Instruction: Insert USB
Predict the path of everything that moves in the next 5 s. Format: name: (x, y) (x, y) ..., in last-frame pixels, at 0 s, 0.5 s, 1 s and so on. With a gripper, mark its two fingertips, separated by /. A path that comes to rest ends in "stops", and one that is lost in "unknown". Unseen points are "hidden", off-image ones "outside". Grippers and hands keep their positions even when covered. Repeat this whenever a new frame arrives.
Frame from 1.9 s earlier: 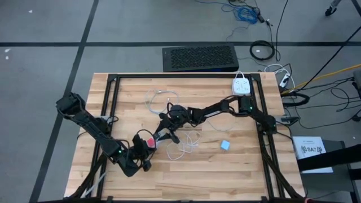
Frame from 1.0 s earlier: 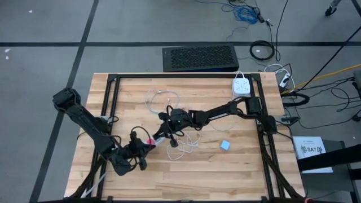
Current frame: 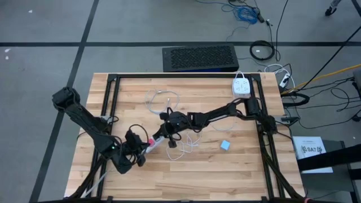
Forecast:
pink charger: (149, 142) (147, 147) (146, 150) (147, 151) (149, 152) (150, 153) (150, 155) (148, 157) hidden hidden hidden
long white power strip: (153, 144) (151, 148) (150, 150) (151, 151) (152, 153) (153, 153) (152, 154) (149, 156) (147, 157) stops
robot's left gripper: (150, 144)/(150, 144) (151, 144)/(151, 144) (151, 144)/(151, 144) (153, 144)/(153, 144) (153, 145)/(153, 145) (158, 147)/(158, 147) (158, 148)/(158, 148) (153, 152)/(153, 152) (147, 154)/(147, 154) (148, 155)/(148, 155) (150, 158)/(150, 158)
robot's right gripper: (155, 137)/(155, 137) (155, 141)/(155, 141) (155, 145)/(155, 145) (155, 146)/(155, 146) (156, 145)/(156, 144) (166, 140)/(166, 139) (174, 139)/(174, 139) stops

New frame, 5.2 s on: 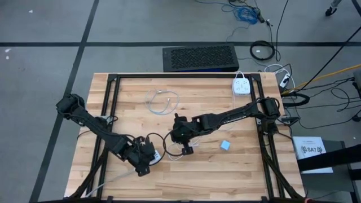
long white power strip: (148, 160) (149, 159) (148, 156) (144, 157) (143, 155) (144, 155) (146, 155) (143, 155) stops
robot's left gripper: (150, 157)/(150, 157) (152, 155)/(152, 155) (148, 152)/(148, 152) (137, 156)/(137, 156) (138, 158)/(138, 158) (140, 154)/(140, 154) (142, 150)/(142, 150) (149, 136)/(149, 136) (156, 137)/(156, 137) (158, 135)/(158, 135) (160, 135)/(160, 135)
robot's right gripper: (175, 140)/(175, 140) (176, 140)/(176, 140) (177, 140)/(177, 140) (177, 140)/(177, 140) (177, 140)/(177, 140) (177, 140)/(177, 140) (177, 140)/(177, 140) (200, 137)/(200, 137) (237, 147)/(237, 147) (223, 151)/(223, 151) (224, 150)/(224, 150)

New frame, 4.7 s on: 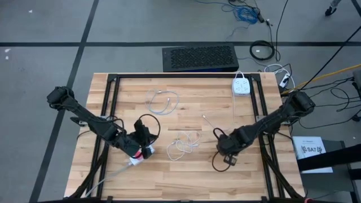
blue charger: hidden hidden hidden hidden hidden (218, 138) (218, 138) hidden hidden (244, 89) (246, 89)
robot's right gripper: (233, 152)/(233, 152) (214, 144)/(214, 144) (225, 144)/(227, 137) (221, 146)/(225, 137) (224, 139)/(225, 139) (222, 142)/(223, 133) (219, 142)/(218, 132) (224, 139)/(224, 133) (237, 111)/(237, 105) (246, 94)/(246, 88) (251, 90)/(251, 85)

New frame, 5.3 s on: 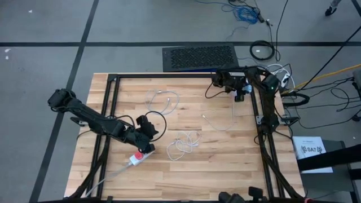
blue charger: (247, 89) hidden hidden hidden (210, 125) (209, 127) (208, 127) stops
thin white USB cable: (223, 118) (217, 113) (210, 108) (206, 105) stops
robot's left gripper: (158, 131)/(158, 131) (158, 130)/(158, 130) (158, 137)/(158, 137) (162, 138)/(162, 138) (163, 131)/(163, 131) (166, 129)/(166, 129) (187, 123)/(186, 127) (205, 125)/(202, 130) (208, 125)/(205, 130) (209, 124)/(206, 129) (207, 130)/(204, 135)
robot's right gripper: (247, 94)/(247, 89) (233, 108)/(233, 103) (215, 119)/(216, 115) (210, 131)/(212, 119) (221, 127)/(223, 121) (215, 128)/(215, 128) (220, 139)/(222, 133) (223, 137)/(226, 130) stops

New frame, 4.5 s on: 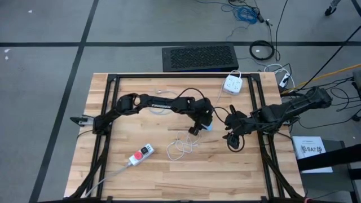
blue charger: (207, 126) (207, 129) (207, 131) (206, 130) (206, 131) (208, 134) (212, 122) (206, 105) (198, 101) (194, 103) (193, 110)
square white power strip: (233, 85) (233, 85) (233, 85) (233, 85) (233, 85) (233, 85) (233, 85) (233, 85) (233, 85) (227, 93) (217, 108)
robot's left gripper: (209, 124)/(206, 129) (207, 130)/(204, 135) (210, 127)/(208, 132) (209, 126)/(206, 133) (209, 127)/(205, 136) (211, 130)/(208, 137) (217, 118)/(215, 125) (207, 101)/(206, 108) (200, 98)/(199, 105) (193, 96)/(193, 103) (194, 101)/(194, 108)
robot's right gripper: (223, 137)/(226, 130) (222, 138)/(224, 131) (221, 139)/(224, 131) (222, 140)/(224, 132) (221, 140)/(223, 132) (221, 138)/(223, 131) (221, 122)/(223, 119) (235, 90)/(235, 89) (235, 82)/(235, 82) (231, 90)/(231, 90) (214, 114)/(214, 114)

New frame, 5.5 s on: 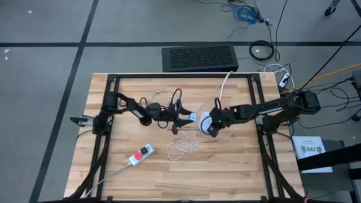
blue charger: (192, 117) (203, 124) (206, 123) (206, 124) (206, 124) (206, 124) (206, 124) (205, 125) hidden hidden hidden
robot's left gripper: (195, 115)/(194, 121) (205, 122)/(204, 128) (208, 120)/(208, 127) (208, 121)/(207, 128) (208, 122)/(207, 128) (208, 122)/(207, 128) (207, 122)/(207, 129) (207, 122)/(207, 129) (207, 123)/(207, 127) (207, 123)/(207, 123) (204, 118)/(204, 118)
robot's right gripper: (213, 128)/(213, 128) (213, 130)/(213, 130) (211, 129)/(211, 129) (211, 129)/(211, 129) (213, 129)/(214, 128) (216, 129)/(214, 122) (209, 127)/(206, 121) (206, 126)/(204, 121) (207, 123)/(206, 121) (212, 121)/(210, 119) (213, 123)/(211, 121)

